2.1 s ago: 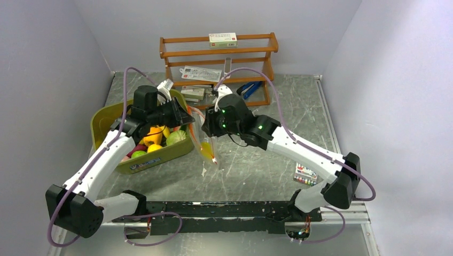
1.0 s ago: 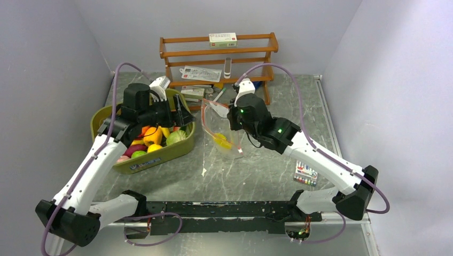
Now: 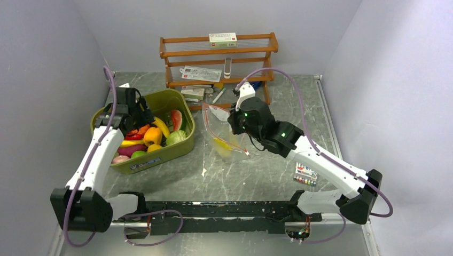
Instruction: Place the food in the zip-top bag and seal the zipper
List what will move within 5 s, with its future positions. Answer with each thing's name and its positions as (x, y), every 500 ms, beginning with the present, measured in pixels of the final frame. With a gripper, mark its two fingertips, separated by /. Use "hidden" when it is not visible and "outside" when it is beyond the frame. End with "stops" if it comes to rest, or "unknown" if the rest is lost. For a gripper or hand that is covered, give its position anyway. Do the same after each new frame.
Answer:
clear zip-top bag with red zipper: (224, 132) (224, 131) (223, 129) (222, 129) (222, 129) (222, 129) (220, 131) (220, 133) (216, 134) (214, 134) (212, 133)
small orange toy pumpkin: (142, 130) (142, 130) (142, 130) (142, 130) (143, 130) (144, 130) (145, 120) (153, 110) (179, 107) (204, 118) (204, 120)
robot's left gripper: (135, 125)/(151, 119) (128, 129)/(145, 122) (131, 128)/(149, 121) (132, 129)/(150, 123) (135, 131)/(153, 124) (139, 132)/(154, 127) (136, 121)/(152, 117) (143, 115)/(158, 111) (173, 110)/(181, 111) (200, 122)/(206, 121) (197, 127)/(209, 126)
robot's right gripper: (228, 119)/(229, 119) (229, 120)/(230, 120) (228, 116)/(228, 115) (227, 116)/(228, 115) (227, 116)/(228, 116) (226, 117)/(227, 116) (224, 119)/(225, 119) (223, 122)/(224, 122) (217, 123)/(218, 122) (213, 121)/(214, 121) (208, 119)/(209, 119)

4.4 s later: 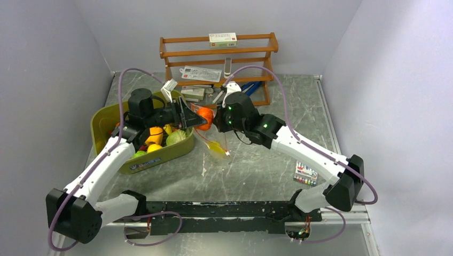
clear zip-top bag with red zipper: (214, 134) (212, 133) (211, 132) (210, 131) (211, 130) (215, 131) (218, 132) (221, 132) (224, 131) stops
yellow toy starfruit: (217, 149) (217, 147) (217, 145) (215, 145) (217, 147) (223, 148) (226, 148) (228, 148) (229, 145) (229, 142) (229, 141)
small orange toy pumpkin: (204, 118) (204, 120) (204, 122) (206, 130) (216, 143) (220, 145) (223, 145) (225, 146) (228, 144) (231, 143) (231, 143)
robot's left gripper: (200, 121)/(206, 121) (197, 127)/(209, 126) (194, 124)/(208, 123) (191, 121)/(204, 120) (176, 119)/(194, 118) (154, 113)/(177, 110) (128, 118)/(150, 110) (120, 133)/(140, 124) (111, 142)/(132, 131) (111, 138)/(130, 126) (121, 133)/(138, 123)
robot's right gripper: (213, 121)/(214, 121) (208, 119)/(209, 119) (212, 119)/(213, 119) (214, 119)/(215, 119) (215, 119)/(215, 119) (220, 121)/(220, 121) (223, 122)/(223, 122) (226, 123)/(226, 123) (227, 122)/(228, 122) (231, 119)/(231, 119) (232, 117)/(232, 117)

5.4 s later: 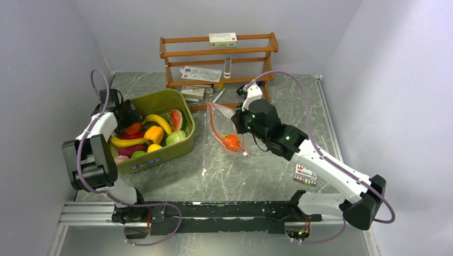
clear zip-top bag with red zipper: (226, 129) (227, 128) (227, 129) (227, 129) (227, 129) (229, 131) (229, 132) (226, 133) (224, 133) (217, 132) (217, 132)
yellow toy starfruit: (229, 141) (229, 140) (229, 141) (229, 141) (230, 141) (231, 145) (233, 146) (231, 146) (227, 148) (218, 146) (222, 144)
small orange toy pumpkin: (231, 143) (232, 143) (231, 144) (232, 144) (232, 144) (233, 146) (235, 148) (233, 148) (230, 149) (221, 148) (224, 149)
round toy orange: (132, 128) (132, 129) (132, 128) (132, 129) (130, 123) (132, 115) (149, 111) (171, 112) (195, 114) (209, 121) (212, 126)
robot's left gripper: (121, 132)/(139, 121) (123, 132)/(139, 123) (124, 127)/(137, 120) (125, 135)/(142, 126) (127, 131)/(139, 125) (126, 120)/(139, 113) (146, 117)/(156, 113) (170, 116)/(177, 115) (195, 118)/(200, 118) (209, 126)/(214, 125) (208, 130)/(217, 129)
robot's right gripper: (232, 117)/(233, 117) (233, 117)/(233, 116) (232, 117)/(233, 117) (233, 117)/(233, 117) (233, 117)/(233, 117) (233, 119)/(234, 119) (231, 121)/(232, 121) (227, 123)/(227, 123) (224, 123)/(225, 123) (220, 120)/(221, 120) (220, 121)/(220, 121)

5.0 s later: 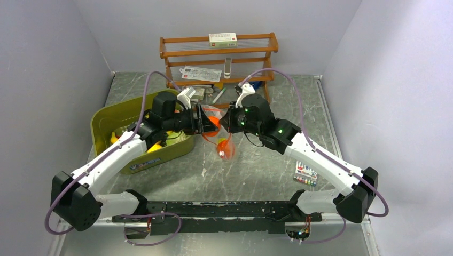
clear zip-top bag with red zipper: (217, 132) (217, 133) (216, 134) (217, 133) (218, 132) (218, 132) (222, 131) (227, 131) (227, 130) (227, 132) (229, 134)
yellow toy starfruit: (222, 144) (221, 145) (220, 145) (219, 144) (219, 144) (218, 143) (213, 143) (224, 140) (224, 140) (226, 142) (228, 145)
small orange toy pumpkin: (224, 149) (223, 149) (222, 149) (222, 147) (224, 146) (223, 145) (226, 147) (235, 147) (233, 148) (236, 149) (238, 151)
round toy orange: (212, 126) (212, 134) (213, 141) (215, 143) (218, 142) (218, 142) (219, 146) (231, 144) (230, 145) (233, 146) (235, 150)
robot's left gripper: (208, 130)/(217, 129) (208, 133)/(220, 132) (205, 132)/(220, 132) (203, 125)/(216, 125) (199, 123)/(208, 122) (201, 128)/(208, 127) (212, 127)/(213, 127) (218, 125)/(219, 125) (202, 121)/(213, 120) (172, 119)/(187, 117) (141, 126)/(160, 120)
robot's right gripper: (219, 121)/(220, 121) (216, 123)/(216, 123) (217, 123)/(217, 123) (220, 123)/(220, 122) (223, 121)/(223, 120) (222, 121)/(222, 121) (225, 122)/(226, 122) (233, 119)/(233, 119) (232, 117)/(233, 117) (233, 120)/(234, 120) (235, 122)/(235, 122)

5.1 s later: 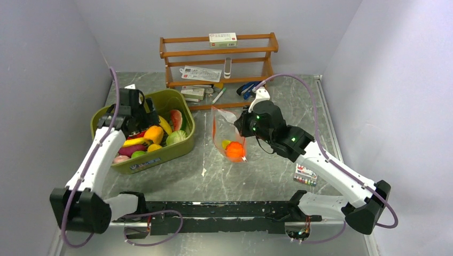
yellow toy banana: (159, 122) (159, 122) (159, 122) (159, 122) (157, 124) (153, 124) (147, 122) (152, 119) (161, 113) (173, 121) (195, 127)
robot's left gripper: (137, 127)/(157, 120) (146, 124)/(165, 120) (142, 120)/(162, 116) (143, 122)/(162, 118) (145, 125)/(165, 122) (151, 125)/(160, 123) (148, 119)/(154, 118) (150, 117)/(156, 115) (164, 112)/(169, 111) (175, 119)/(178, 120) (198, 127)/(199, 129)

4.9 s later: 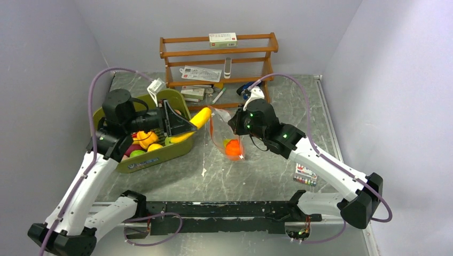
clear zip-top bag with red zipper: (226, 133) (222, 133) (218, 134) (214, 134) (213, 134) (217, 135) (221, 135) (223, 134) (222, 131) stops
yellow toy starfruit: (229, 144) (222, 144) (220, 144) (217, 145) (216, 145) (217, 144) (220, 140) (221, 137) (221, 135) stops
small orange toy pumpkin: (235, 151) (230, 149) (226, 150) (221, 150) (219, 151) (224, 151) (231, 150) (234, 149) (234, 146) stops
round toy orange: (234, 149) (228, 149) (222, 151) (217, 153) (216, 154) (221, 153) (228, 152) (231, 150) (230, 148) stops
yellow toy banana: (193, 127) (204, 131) (206, 131) (207, 130) (213, 136) (218, 141) (223, 140) (225, 139) (225, 136) stops
robot's left gripper: (195, 125)/(196, 127) (209, 131)/(211, 131) (207, 127)/(211, 126) (204, 123)/(211, 121) (202, 122)/(210, 119) (185, 114)/(203, 111) (153, 115)/(175, 111) (139, 126)/(158, 121) (135, 135)/(149, 129) (137, 136)/(151, 130) (139, 137)/(153, 131)
robot's right gripper: (229, 122)/(229, 122) (225, 123)/(226, 123) (219, 126)/(220, 126) (216, 127)/(216, 127) (217, 127)/(217, 127) (222, 125)/(222, 125) (230, 121)/(230, 121) (229, 118)/(230, 118) (228, 114)/(229, 114) stops

